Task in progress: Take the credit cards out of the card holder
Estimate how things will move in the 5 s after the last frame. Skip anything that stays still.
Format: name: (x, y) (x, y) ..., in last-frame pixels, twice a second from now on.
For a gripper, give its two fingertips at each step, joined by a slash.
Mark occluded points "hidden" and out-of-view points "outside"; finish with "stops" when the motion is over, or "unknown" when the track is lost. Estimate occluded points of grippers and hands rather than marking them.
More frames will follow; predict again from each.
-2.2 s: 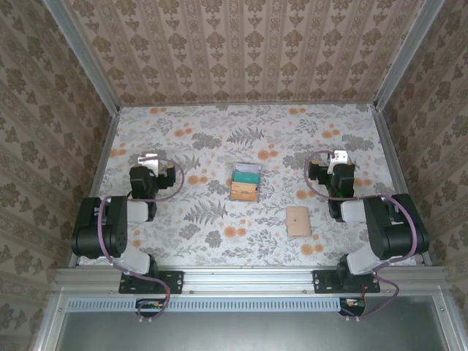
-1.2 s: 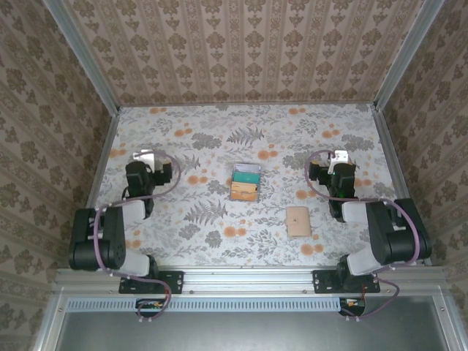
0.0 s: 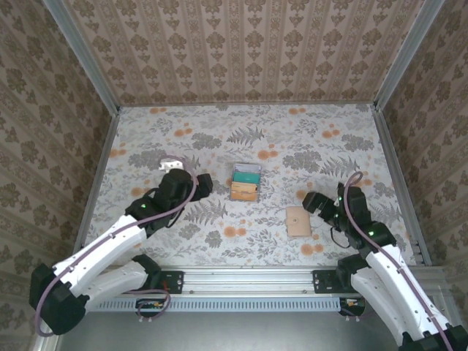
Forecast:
tan card holder: (298, 222) (298, 222) (298, 222) hidden hidden (268, 216) (269, 216) (269, 216) (268, 217) (262, 218) (252, 217)
robot's left gripper: (179, 183)/(205, 178) (202, 198)/(229, 199) (206, 197)/(234, 199) (205, 198)/(233, 201) (213, 201)/(238, 206) (250, 208)/(259, 214) (263, 210)/(270, 216) (262, 208)/(270, 215) (265, 209)/(265, 210) (249, 209)/(249, 209) (246, 205)/(246, 205)
robot's right gripper: (307, 199)/(328, 210) (294, 217)/(317, 226) (285, 222)/(308, 227) (262, 228)/(286, 227) (254, 223)/(279, 221) (282, 216)/(307, 221) (293, 218)/(317, 225) (293, 221)/(317, 228) (289, 221)/(312, 228) (274, 224)/(298, 226) (260, 220)/(281, 221)

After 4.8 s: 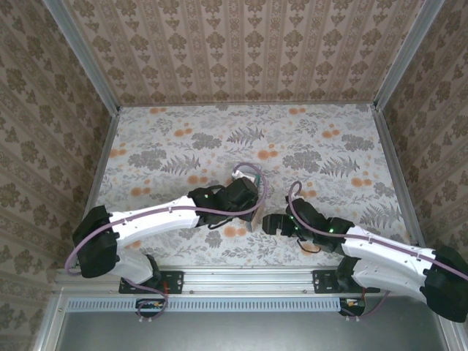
tan card holder: (254, 217) (250, 218) (249, 219) (246, 220) (243, 221) stops
robot's left gripper: (248, 203)/(248, 203) (243, 206)/(243, 206) (244, 207)/(244, 207) (242, 208)/(242, 208) (230, 207)/(230, 207) (193, 217)/(210, 218) (215, 217)/(228, 218) (223, 224)/(233, 224) (226, 225)/(236, 225) (229, 223)/(249, 224) (223, 222)/(245, 224)
robot's right gripper: (265, 222)/(288, 222) (259, 220)/(276, 221) (256, 217)/(273, 219) (256, 214)/(265, 214) (264, 216)/(265, 216) (257, 219)/(258, 219) (258, 220)/(258, 220) (258, 220)/(259, 220) (259, 220)/(259, 220) (259, 220)/(259, 220) (261, 217)/(267, 217)

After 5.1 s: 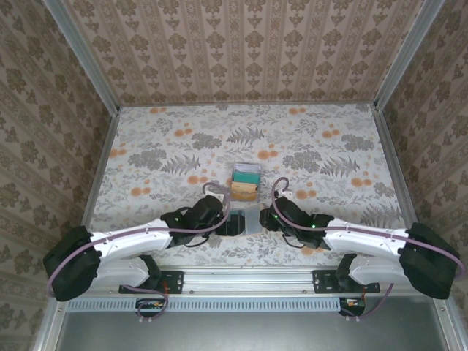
robot's left gripper: (221, 220)/(242, 222) (222, 221)/(225, 221) (222, 224)/(223, 224) stops
robot's right gripper: (263, 214)/(270, 215) (253, 213)/(260, 212) (244, 222)/(248, 222) (244, 222)/(248, 223) (242, 222)/(246, 223) (244, 221)/(244, 221) (250, 220)/(250, 220) (250, 219)/(255, 220) (247, 218)/(253, 219) (243, 219)/(247, 219) (246, 217)/(247, 217)

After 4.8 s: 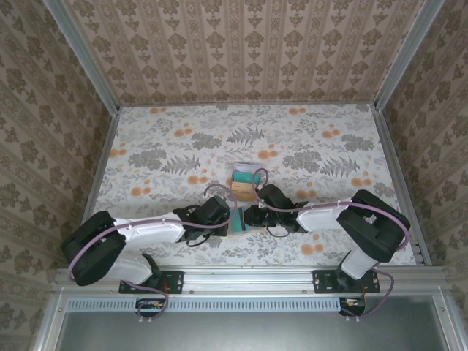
teal credit card: (237, 219) (246, 213) (255, 207) (264, 201) (248, 183) (242, 177) stops
robot's left gripper: (223, 224)/(223, 224) (223, 224)/(223, 224) (223, 224)/(223, 224) (219, 218)/(224, 219) (191, 209)/(214, 209) (181, 211)/(204, 212) (177, 213)/(201, 213) (175, 213)/(199, 213) (174, 213)/(198, 213) (176, 214)/(199, 214) (197, 218)/(210, 218)
robot's right gripper: (244, 218)/(245, 218) (252, 217)/(252, 217) (264, 216)/(264, 216) (270, 201)/(271, 201) (254, 180)/(254, 180) (247, 181)/(247, 181) (245, 174)/(245, 174) (247, 175)/(247, 175) (246, 179)/(248, 170) (247, 176)/(251, 167) (250, 180)/(257, 176)

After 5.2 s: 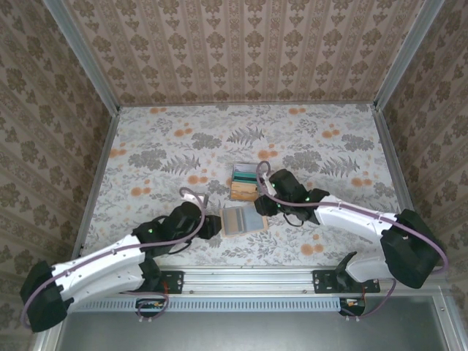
robot's left gripper: (209, 219)/(219, 220) (220, 220)/(226, 220) (222, 222)/(227, 222) (224, 221)/(229, 221) (223, 220)/(227, 220) (220, 222)/(225, 222) (220, 223)/(226, 223) (224, 220)/(236, 220) (222, 219)/(244, 221) (226, 221)/(247, 223) (233, 217)/(254, 220)
robot's right gripper: (257, 203)/(264, 201) (259, 218)/(264, 217) (254, 222)/(259, 221) (261, 219)/(268, 217) (258, 223)/(262, 222) (257, 223)/(262, 223) (257, 223)/(262, 223) (257, 223)/(262, 223) (257, 223)/(263, 223) (257, 223)/(263, 223) (260, 222)/(266, 221)

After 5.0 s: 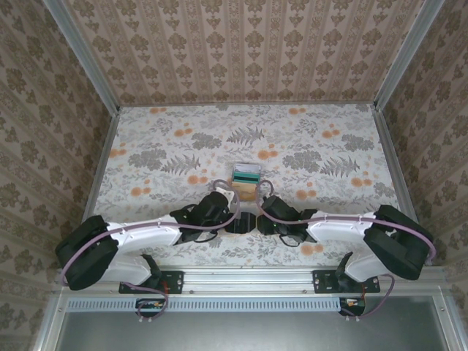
robot's left gripper: (233, 217)/(254, 220) (248, 218)/(268, 222) (232, 211)/(244, 212) (218, 221)/(218, 221) stops
robot's right gripper: (260, 222)/(266, 221) (271, 217)/(278, 217) (265, 217)/(272, 217) (242, 217)/(246, 217) (237, 220)/(240, 221) (235, 221)/(238, 221) (235, 221)/(239, 222) (238, 220)/(239, 220) (243, 220)/(244, 220) (237, 218)/(241, 219) (241, 217)/(241, 217)

